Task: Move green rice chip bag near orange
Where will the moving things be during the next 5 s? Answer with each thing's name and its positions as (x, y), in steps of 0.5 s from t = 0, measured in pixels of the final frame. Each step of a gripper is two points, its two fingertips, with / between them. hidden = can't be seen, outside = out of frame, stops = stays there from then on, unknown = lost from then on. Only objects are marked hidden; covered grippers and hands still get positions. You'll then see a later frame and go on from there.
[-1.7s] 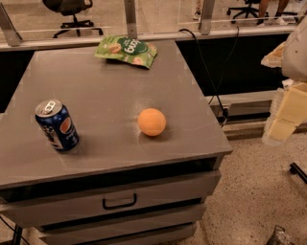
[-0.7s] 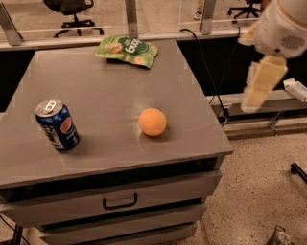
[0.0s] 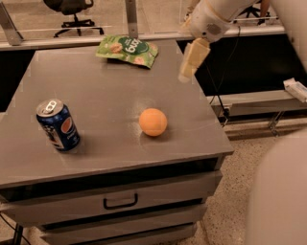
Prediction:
robot gripper: (183, 80)/(179, 31) (178, 73)/(176, 24) (174, 67)/(173, 17) (163, 57)/(167, 8) (150, 53)/(160, 11) (142, 56)/(154, 17) (134, 60)/(148, 23) (128, 67)/(143, 32) (127, 68)/(140, 38) (128, 67)/(136, 43) (130, 65)/(134, 47)

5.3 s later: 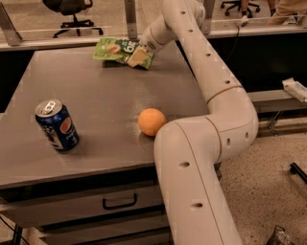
green rice chip bag: (124, 53) (124, 53) (130, 48) (137, 42) (143, 37) (143, 43) (143, 44) (147, 46) (154, 51) (154, 71) (151, 82)
robot gripper: (130, 65)/(134, 47) (130, 65)/(134, 47) (138, 57)/(142, 40) (149, 48)/(151, 30) (157, 41)/(156, 22) (158, 45)/(156, 27) (158, 47)/(156, 29) (164, 48)/(161, 28) (175, 53)/(170, 32) (176, 72)/(170, 52) (174, 83)/(168, 63)

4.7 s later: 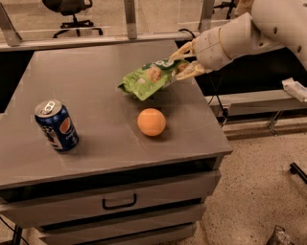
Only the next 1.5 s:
green rice chip bag: (153, 78) (150, 84) (146, 90) (147, 97)
robot gripper: (176, 78)/(170, 59) (173, 85)/(167, 66) (170, 91)/(165, 72) (175, 108)/(164, 50)

